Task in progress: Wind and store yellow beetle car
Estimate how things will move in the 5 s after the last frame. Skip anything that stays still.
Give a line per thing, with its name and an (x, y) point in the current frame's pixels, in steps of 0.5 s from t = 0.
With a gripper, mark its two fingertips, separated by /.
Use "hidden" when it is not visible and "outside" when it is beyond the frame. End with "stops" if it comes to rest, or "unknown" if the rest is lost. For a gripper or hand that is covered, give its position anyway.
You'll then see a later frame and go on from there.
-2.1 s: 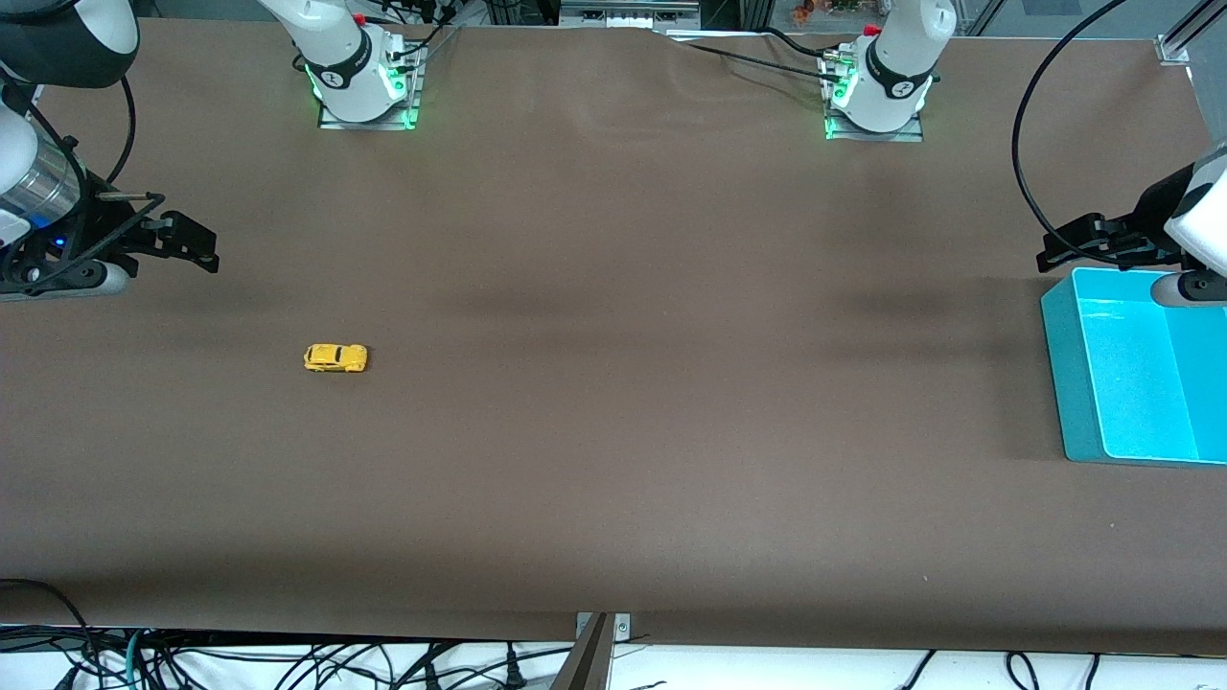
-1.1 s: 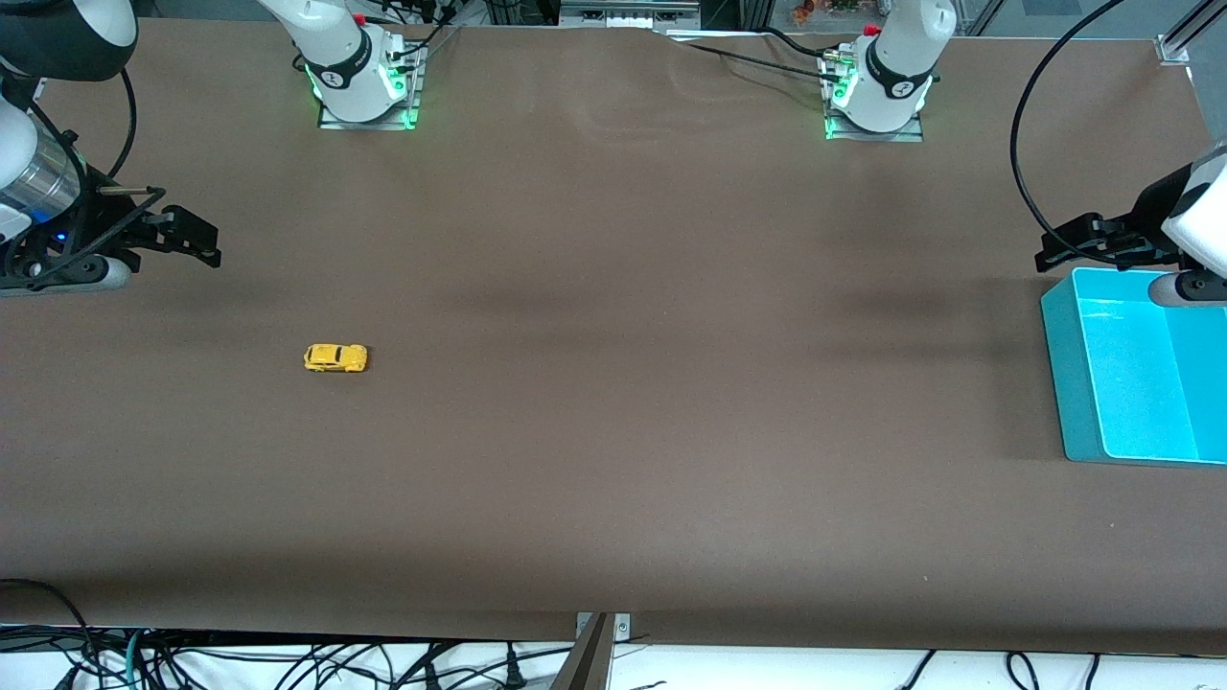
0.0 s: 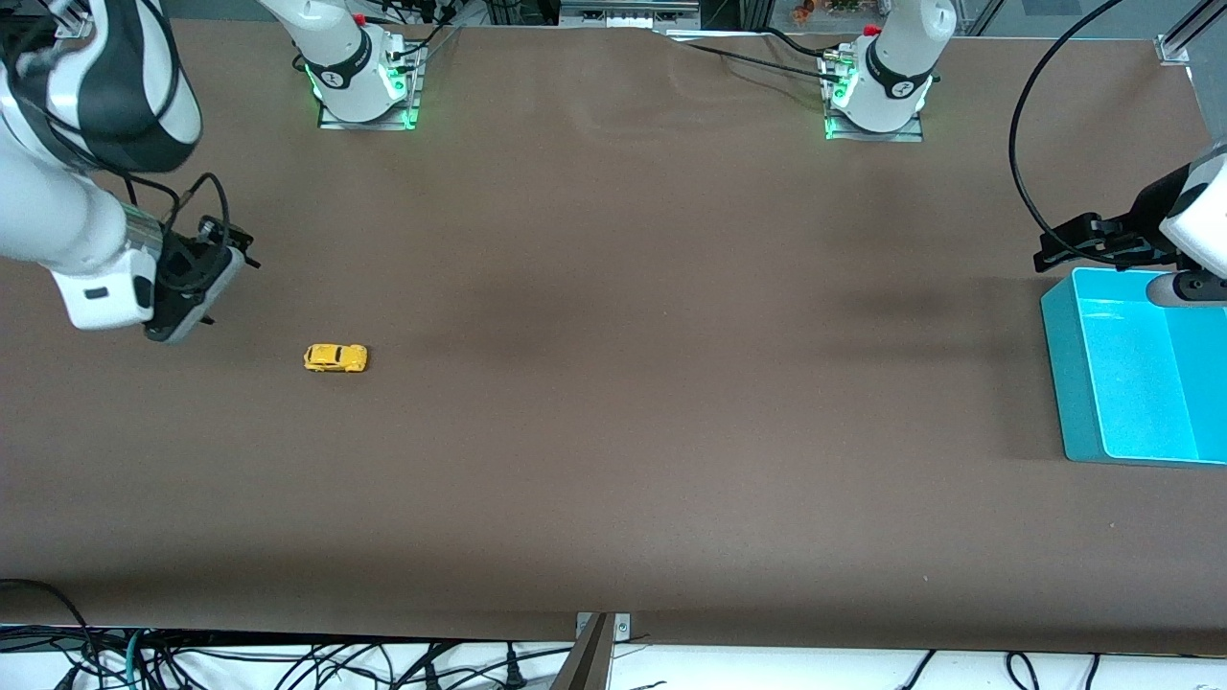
yellow toy beetle car: (335, 358) (335, 358) (335, 358) (335, 358) (335, 358) (335, 358) (336, 358) (342, 356) (345, 353) (331, 353) (308, 355)
robot's right gripper: (210, 317)/(252, 266) (262, 364)/(286, 311) (282, 380)/(300, 327) (295, 390)/(311, 339) (308, 389)/(322, 340) (323, 374)/(334, 338) (327, 367)/(333, 346) (336, 362)/(341, 341) (339, 363)/(343, 342) (324, 364)/(327, 343) (293, 365)/(296, 344)

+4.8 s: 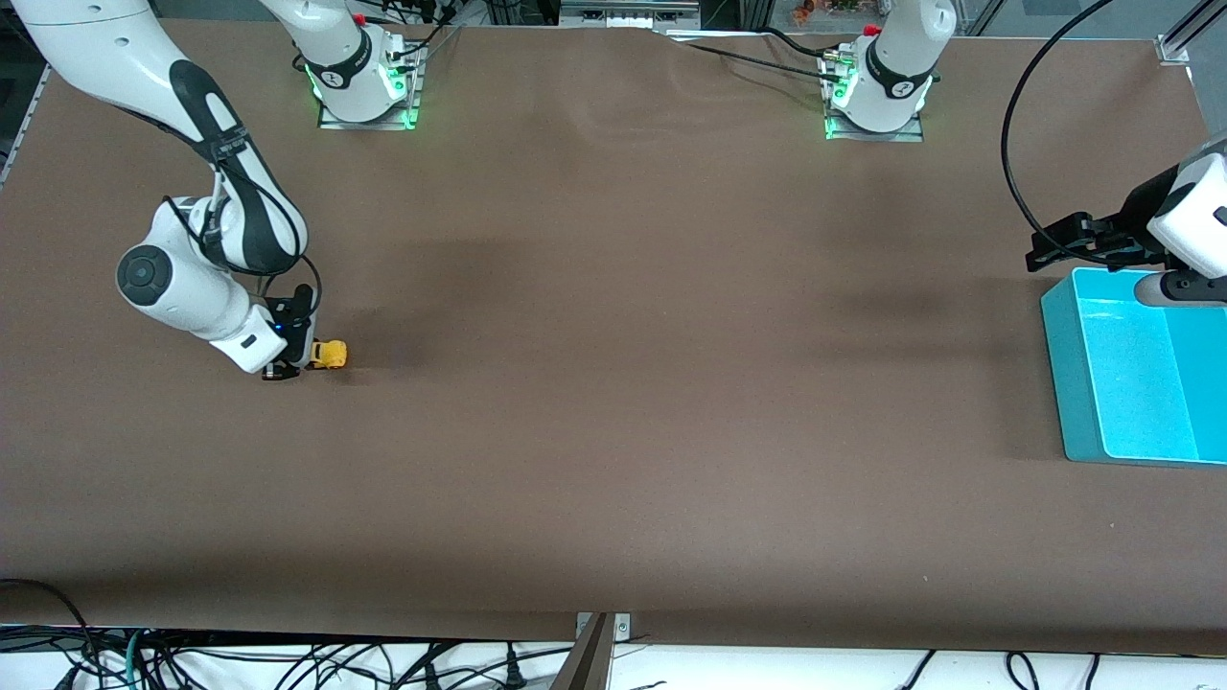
yellow toy beetle car: (316, 355) (291, 355) (265, 356) (323, 359) (478, 365) (679, 375) (822, 381) (902, 383) stops
robot's left gripper: (1032, 263)/(1105, 263) (1032, 263)/(1105, 264) (1032, 263)/(1105, 264) (1032, 263)/(1105, 264) (1032, 263)/(1105, 264) (1036, 263)/(1108, 264) (1034, 265)/(1107, 265) (1015, 278)/(1083, 298) (971, 304)/(1018, 355) (944, 339)/(966, 397) (920, 352)/(929, 404)
robot's right gripper: (308, 365)/(311, 344) (261, 366)/(265, 346) (244, 367)/(249, 346) (241, 387)/(251, 341) (232, 401)/(246, 351) (178, 368)/(214, 315) (148, 279)/(211, 242) (150, 260)/(222, 245) stops

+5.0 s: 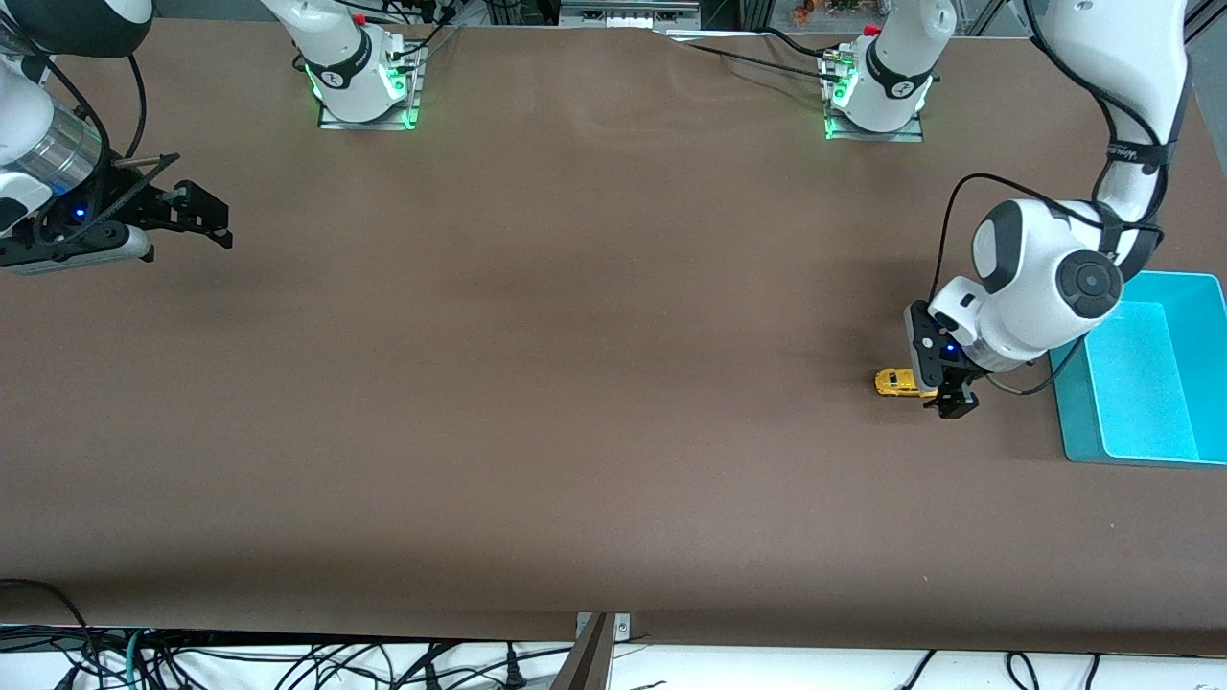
yellow toy beetle car: (907, 383) (907, 383) (907, 385) (907, 396) (941, 391) (1042, 374) (1132, 348) (1143, 350) (1128, 360) (1123, 365) (1118, 370)
robot's left gripper: (921, 352)/(930, 404) (915, 364)/(920, 413) (915, 374)/(920, 412) (917, 383)/(919, 405) (943, 378)/(946, 400) (1052, 364)/(1055, 388) (1179, 332)/(1182, 357) (1150, 340)/(1152, 362) (1134, 352)/(1136, 373) (1125, 358)/(1127, 380) (1149, 349)/(1156, 397)

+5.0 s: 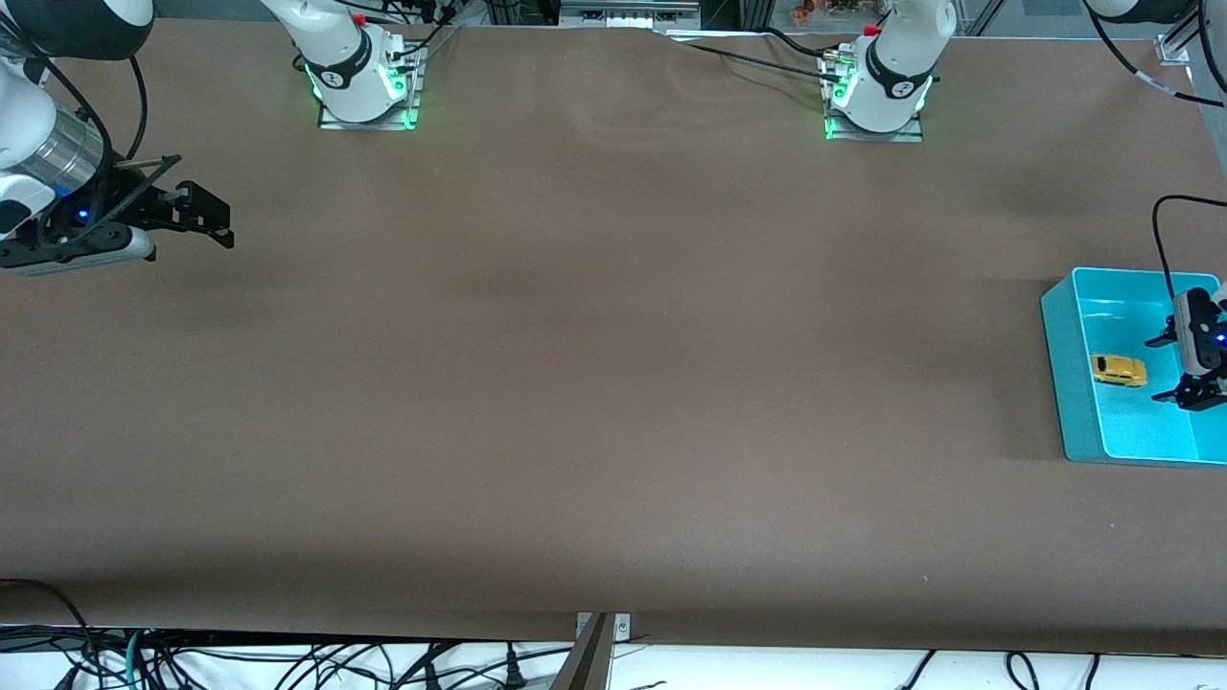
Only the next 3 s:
robot's left gripper: (1149, 349)/(1156, 398) (1099, 336)/(1117, 393) (1002, 336)/(1042, 389) (1005, 319)/(1064, 345) (998, 313)/(1064, 318) (1005, 297)/(1076, 304) (1007, 297)/(1079, 304)

